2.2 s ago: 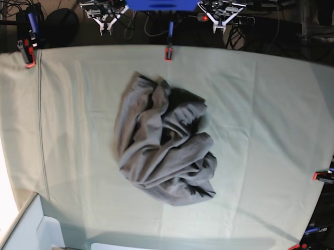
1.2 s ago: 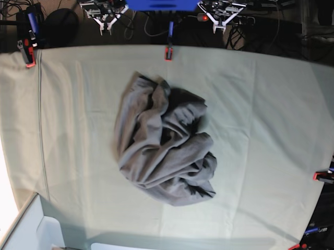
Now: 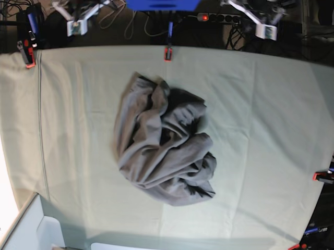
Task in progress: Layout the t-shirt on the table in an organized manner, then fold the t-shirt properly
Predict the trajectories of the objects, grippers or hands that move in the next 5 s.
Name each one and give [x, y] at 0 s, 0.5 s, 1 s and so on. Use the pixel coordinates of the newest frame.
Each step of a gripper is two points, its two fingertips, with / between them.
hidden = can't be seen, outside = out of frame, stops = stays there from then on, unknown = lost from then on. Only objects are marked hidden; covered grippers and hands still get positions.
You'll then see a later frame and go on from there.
grey t-shirt: [165, 144] [165, 144] [165, 144] [165, 144] [173, 146] [194, 153] [217, 144] [216, 144] [216, 144] [217, 143] [220, 140]
robot's left gripper: [245, 31]/[245, 31] [265, 76]/[259, 77] [257, 145]/[232, 151] [233, 162]/[211, 173] [213, 163]/[212, 163] [296, 196]/[296, 196] [321, 185]/[312, 198] [303, 110]/[292, 124] [288, 119]/[280, 135] [282, 119]/[282, 120] [329, 105]/[328, 106]
robot's right gripper: [93, 24]/[92, 24] [100, 63]/[99, 63] [105, 65]/[90, 66] [92, 55]/[77, 56] [94, 56]/[79, 57] [93, 69]/[78, 70] [103, 70]/[88, 72] [103, 71]/[88, 73] [101, 70]/[86, 72] [99, 74]/[84, 76] [154, 82]/[133, 91]

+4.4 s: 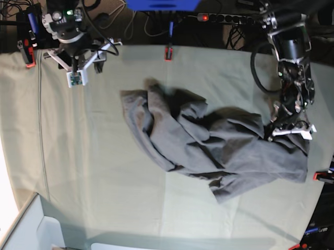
grey t-shirt: [216, 144] [219, 140] [224, 139] [232, 143] [222, 147] [213, 151] [210, 153] [209, 153] [210, 152] [210, 150] [212, 153]
robot's left gripper: [279, 128]/[279, 129] [322, 108]/[322, 109] [330, 98]/[330, 99] outside [326, 162]/[326, 163] [315, 166]/[302, 180] [320, 124]/[304, 139] [304, 129]/[287, 141] [296, 131]/[295, 132] outside outside
robot's right gripper: [100, 71]/[84, 73] [140, 81]/[120, 88] [167, 92]/[148, 99] [122, 125]/[121, 125] [108, 176]/[107, 176] [107, 184]/[95, 187] [116, 139]/[98, 142] [121, 120]/[103, 123] [159, 120]/[142, 124] [165, 107]/[148, 112] [166, 119]/[154, 123]

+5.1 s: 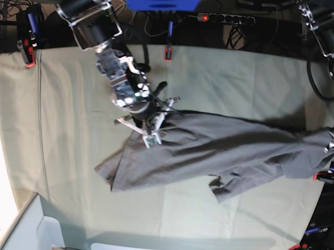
grey t-shirt: [213, 154] [207, 141] [217, 156] [193, 214] [195, 225] [173, 190] [168, 169] [164, 158] [163, 156] stops
robot's left gripper: outside [324, 108]/[323, 109] [327, 174]/[325, 175] outside outside [292, 162]/[291, 162] [291, 112]/[289, 113] [302, 104]/[295, 115] [262, 174]/[252, 184] [246, 156]/[235, 163] [249, 144]/[248, 144]
robot's right gripper: [156, 122]/[154, 122] [103, 106]/[102, 107] [103, 159]/[101, 160] outside outside [70, 166]/[69, 166] [50, 138]/[49, 138] [43, 128]/[25, 130] [126, 121]/[106, 127] [156, 103]/[136, 113] [153, 95]/[134, 104]

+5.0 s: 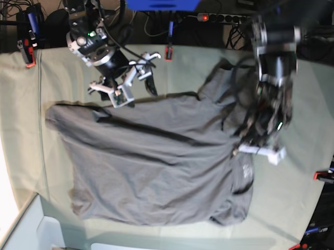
grey t-shirt: [163, 155] [145, 159] [123, 144] [115, 134] [115, 134] [115, 134] [115, 134] [121, 135] [140, 132] [145, 131] [147, 131]
robot's left gripper: [249, 144]/[248, 144] [189, 120]/[188, 121] [66, 124]/[65, 123] [103, 152]/[78, 141] [181, 155]/[160, 159] [190, 147]/[170, 154] [166, 148]/[163, 149] [218, 180]/[217, 180] [272, 123]/[272, 124] [274, 123]/[263, 132] [217, 175]/[203, 182]
robot's right gripper: [153, 95]/[134, 104] [86, 105]/[67, 109] [10, 115]/outside [8, 112]/outside [17, 111]/[0, 107] [17, 112]/[1, 108] [20, 116]/[3, 113] [20, 117]/[4, 113] [63, 115]/[44, 116] [88, 105]/[69, 109] [115, 85]/[96, 92]

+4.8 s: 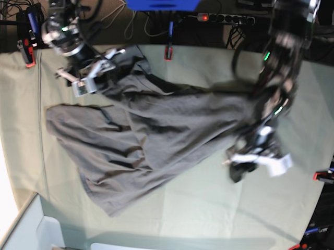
grey t-shirt: [146, 131] [147, 131] [148, 132] [148, 128] [130, 133] [130, 133] [130, 133] [130, 133] [136, 132] [159, 131] [197, 129]
robot's left gripper: [246, 169]/[234, 177] [208, 163]/[195, 169] [200, 159]/[199, 160] [228, 156]/[227, 156] [209, 135]/[209, 135] [220, 155]/[206, 163] [181, 168]/[165, 174] [182, 160]/[176, 162] [178, 172]/[177, 172] [268, 158]/[268, 158] [316, 127]/[315, 127]
robot's right gripper: [115, 85]/[96, 91] [115, 87]/[97, 93] [109, 91]/[103, 93] [52, 121]/[50, 121] [34, 161]/[30, 161] [52, 137]/[35, 138] [74, 114]/[55, 115] [74, 105]/[55, 106] [74, 98]/[55, 100] [119, 88]/[99, 94] [162, 77]/[145, 85]

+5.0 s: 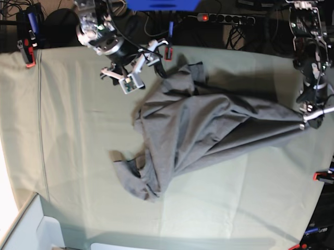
grey t-shirt: [197, 129] [197, 129] [192, 124] [159, 137] [150, 133] [150, 133] [150, 133] [150, 133] [153, 130] [152, 132] [155, 178]
robot's left gripper: [316, 127]/[315, 127] [314, 124]/[314, 124] [302, 127]/[302, 127] [243, 123]/[243, 123] [240, 92]/[240, 92] [243, 100]/[239, 105] [254, 97]/[244, 112] [251, 104]/[246, 114] [250, 89]/[250, 89] [267, 104]/[266, 104] [278, 234]/[278, 234]
robot's right gripper: [162, 77]/[145, 85] [180, 87]/[163, 94] [141, 96]/[139, 97] [50, 126]/[48, 126] [46, 116]/[44, 116] [46, 114]/[44, 114] [46, 112]/[44, 112] [45, 112]/[43, 112] [45, 112]/[43, 112] [47, 111]/[45, 111] [32, 201]/[31, 201]

